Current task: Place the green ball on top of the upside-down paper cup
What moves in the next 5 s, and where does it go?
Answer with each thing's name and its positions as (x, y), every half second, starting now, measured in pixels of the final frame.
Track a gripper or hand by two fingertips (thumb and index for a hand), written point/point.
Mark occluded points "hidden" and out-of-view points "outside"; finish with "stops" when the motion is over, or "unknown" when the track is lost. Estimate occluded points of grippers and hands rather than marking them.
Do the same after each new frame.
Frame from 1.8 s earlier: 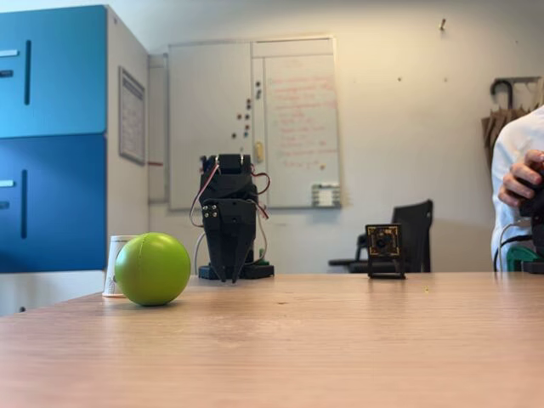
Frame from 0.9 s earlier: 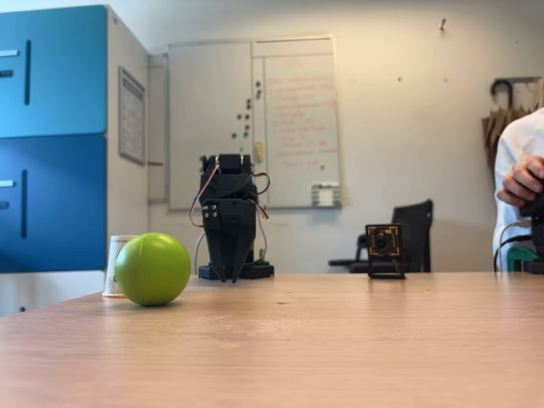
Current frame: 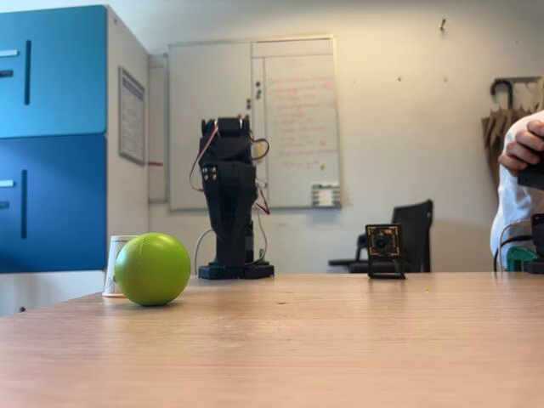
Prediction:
green ball: (152, 269) (152, 269) (152, 269) (152, 269) (152, 269) (152, 269) (152, 269) (152, 269) (161, 263) (165, 147) (152, 151)
human hand: (542, 134)/(541, 149) (541, 109)/(542, 111) (540, 92)/(542, 85) (541, 88)/(542, 81) outside outside outside outside outside (541, 88)/(542, 79) (541, 86)/(542, 76)
gripper: (230, 228)/(230, 228) (220, 168)/(218, 168) (210, 176)/(204, 175) (198, 195)/(174, 189) (212, 214)/(162, 207) (207, 245)/(144, 243) (185, 271)/(114, 274) (180, 281)/(137, 283) (183, 243)/(143, 237) (188, 153)/(150, 135) (167, 157)/(132, 146)

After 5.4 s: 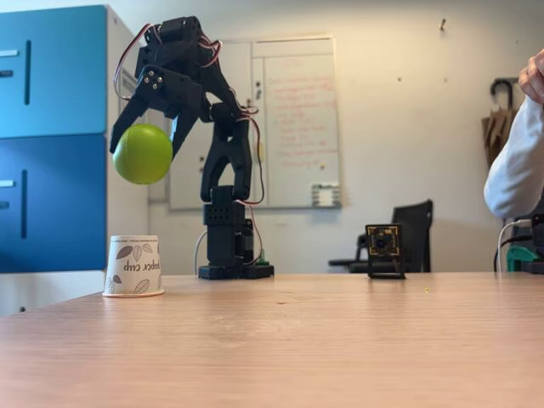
green ball: (142, 154) (140, 187) (139, 205) (136, 210) stops
human hand: (540, 85)/(542, 74) (540, 88)/(542, 80) (541, 89)/(542, 83) (541, 90)/(542, 84) (541, 91)/(542, 87) (541, 92)/(542, 89) (540, 94)/(542, 93) (539, 99)/(542, 94) (538, 117)/(542, 106) (536, 146)/(541, 144) (536, 165)/(541, 176)
gripper: (163, 176)/(129, 170) (165, 207)/(130, 206) (161, 220)/(126, 219) (161, 224)/(117, 223) (161, 219)/(111, 217) (164, 220)/(106, 218) (165, 209)/(97, 202) (173, 191)/(98, 176) (184, 119)/(142, 104) (218, 183)/(218, 183) (228, 267)/(228, 267)

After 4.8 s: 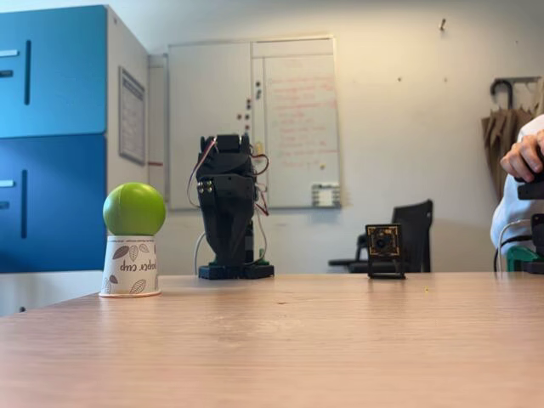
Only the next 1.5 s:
human hand: (537, 159)/(541, 168) (535, 170)/(540, 175) (534, 161)/(540, 146) outside
gripper: (225, 251)/(225, 251) (230, 282)/(230, 282) stops

